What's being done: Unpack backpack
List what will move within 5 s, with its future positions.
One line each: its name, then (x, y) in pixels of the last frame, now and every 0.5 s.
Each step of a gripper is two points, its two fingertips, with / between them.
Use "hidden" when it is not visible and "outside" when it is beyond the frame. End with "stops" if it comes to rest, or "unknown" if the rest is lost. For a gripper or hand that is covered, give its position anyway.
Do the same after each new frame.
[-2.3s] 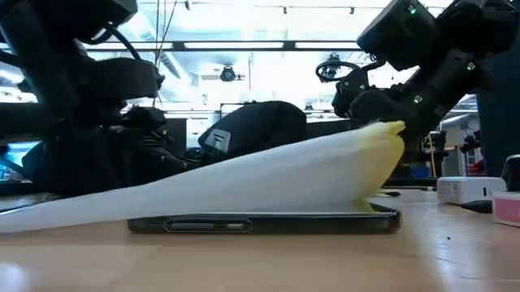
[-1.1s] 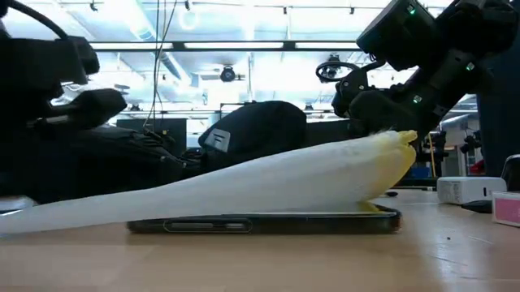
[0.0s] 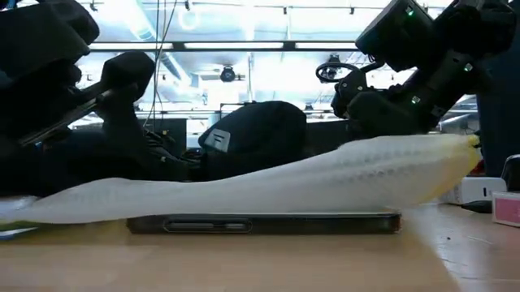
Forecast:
white mesh zipper pouch with yellow-green trim: (264, 183) (283, 156) (302, 128) (319, 104) (319, 93) (301, 99) (292, 114) (284, 122) (280, 126) (269, 132) (256, 150)
left gripper: (57, 195)/(45, 201) (118, 168)/(108, 168) (179, 142)/(172, 135) (209, 97)/(207, 85) (173, 71)/(178, 58) (121, 110)/(128, 96) (93, 141)/(99, 123) (80, 154)/(88, 134) (79, 158)/(88, 138) (64, 163)/(71, 146) (53, 182)/(57, 170)
right gripper: (360, 168)/(376, 168) (360, 167)/(376, 167) (360, 167)/(376, 167) (335, 171)/(351, 173) (297, 178)/(313, 182) (297, 178)/(313, 182) (297, 178)/(313, 182) (292, 170)/(309, 174) (284, 166)/(301, 170) (273, 166)/(287, 173) (264, 166)/(276, 174)

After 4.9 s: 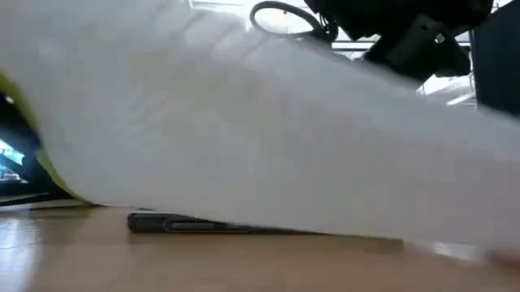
white mesh zipper pouch with yellow-green trim: (260, 138) (272, 217) (272, 217) (267, 210) (262, 199) (255, 192) (249, 191) (246, 191) stops
left gripper: (53, 166)/(57, 152) (32, 211)/(41, 203) (32, 204)/(41, 199) (117, 185)/(125, 180) (152, 154)/(164, 150) (142, 110)/(153, 108) (99, 75)/(111, 72) (91, 74)/(103, 70) (108, 89)/(119, 85) (125, 104)/(136, 99) (130, 114)/(140, 110)
right gripper: (264, 166)/(276, 174) (260, 166)/(272, 174) (260, 168)/(272, 176) (262, 169)/(274, 176) (262, 181)/(273, 185) (263, 174)/(275, 180) (254, 161)/(266, 170) (243, 164)/(255, 172) (236, 173)/(248, 181) (229, 183)/(240, 189) (237, 180)/(250, 185)

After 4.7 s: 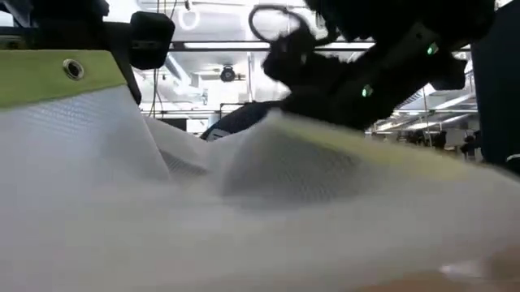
white mesh zipper pouch with yellow-green trim: (240, 191) (246, 193) (249, 191) (240, 174) (249, 148) (283, 111) (279, 118) stops
left gripper: (132, 109)/(142, 105) (128, 116)/(139, 114) (125, 126)/(136, 124) (121, 141)/(133, 141) (122, 135)/(132, 134) (137, 124)/(139, 119) (142, 125)/(144, 120) (145, 126)/(147, 120) (146, 126)/(148, 121) (150, 127)/(151, 122) (150, 128)/(152, 122)
right gripper: (226, 187)/(237, 193) (245, 175)/(259, 180) (289, 165)/(305, 169) (409, 162)/(422, 162) (405, 148)/(422, 149) (342, 92)/(362, 100) (303, 108)/(324, 116) (279, 118)/(300, 126) (277, 118)/(297, 126) (280, 118)/(300, 126) (311, 144)/(331, 148)

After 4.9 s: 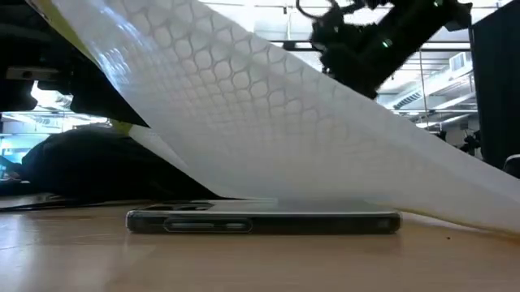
white mesh zipper pouch with yellow-green trim: (279, 122) (278, 122) (276, 122) (270, 141) (262, 169) (259, 179) (248, 190) (229, 188) (232, 169) (233, 169) (239, 163)
left gripper: (150, 128)/(152, 122) (150, 128)/(152, 122) (147, 128)/(148, 122) (148, 134)/(152, 129) (153, 143)/(162, 141) (158, 147)/(168, 146) (144, 143)/(155, 141) (125, 150)/(136, 148) (145, 135)/(154, 132) (145, 126)/(154, 124) (155, 128)/(164, 126)
right gripper: (309, 142)/(329, 146) (327, 160)/(347, 164) (333, 166)/(351, 170) (307, 149)/(321, 154) (267, 124)/(278, 128) (255, 115)/(265, 120) (262, 120)/(272, 126) (250, 131)/(260, 137) (249, 94)/(258, 100) (230, 37)/(237, 42) (225, 16)/(231, 22)

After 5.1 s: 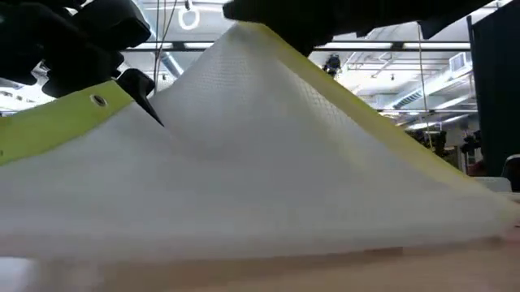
white mesh zipper pouch with yellow-green trim: (240, 162) (240, 166) (275, 160) (319, 153) (325, 166) (326, 165) (324, 148) (321, 94) (306, 72) (281, 83) (269, 97)
left gripper: (156, 128)/(165, 127) (158, 130)/(168, 127) (130, 119)/(154, 116) (144, 100)/(163, 99) (212, 36)/(204, 25) (246, 45)/(237, 46) (267, 45)/(258, 42) (259, 18)/(251, 16) (239, 0)/(232, 0) (217, 0)/(211, 0) (205, 2)/(199, 0)
right gripper: (224, 13)/(230, 19) (232, 65)/(242, 68) (285, 54)/(292, 54) (291, 27)/(297, 29) (270, 17)/(277, 20) (260, 17)/(267, 20) (260, 13)/(267, 16) outside outside outside outside

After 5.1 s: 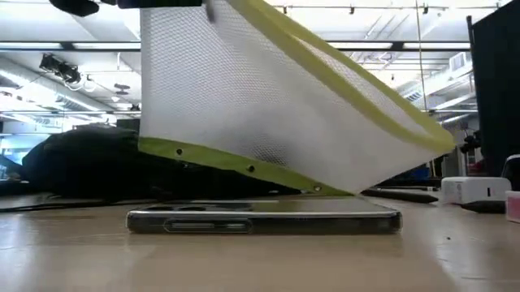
white mesh zipper pouch with yellow-green trim: (268, 99) (266, 106) (264, 112) (264, 112) (264, 112) (264, 111) (264, 110) (250, 101) (236, 91) (222, 82) (228, 82)
small pink box: (516, 206) (516, 206) (516, 206) (515, 205) (505, 150) (435, 70) (306, 11) (294, 26) (286, 45) (279, 63) (284, 100)
left gripper: (203, 2)/(197, 0) (206, 18)/(200, 15) (208, 32)/(203, 28) (209, 33)/(204, 29) (210, 34)/(204, 30) (210, 33)/(204, 29) (210, 30)/(204, 26) outside outside outside outside
right gripper: outside outside (515, 185)/(518, 185) (514, 195)/(518, 195) (501, 145)/(514, 143) (427, 64)/(448, 62) (298, 3)/(319, 3) (282, 20)/(299, 18) (270, 40)/(284, 37) (259, 61)/(269, 56) (302, 63)/(314, 65)

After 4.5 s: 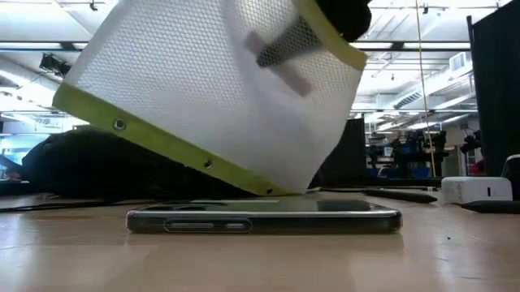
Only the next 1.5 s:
white mesh zipper pouch with yellow-green trim: (221, 81) (229, 82) (236, 84) (244, 85)
small pink box: (279, 64) (284, 102) (289, 140) (294, 178)
right gripper: (258, 62)/(268, 57) (304, 63)/(316, 66) (349, 65)/(364, 75) (394, 67)/(412, 84)

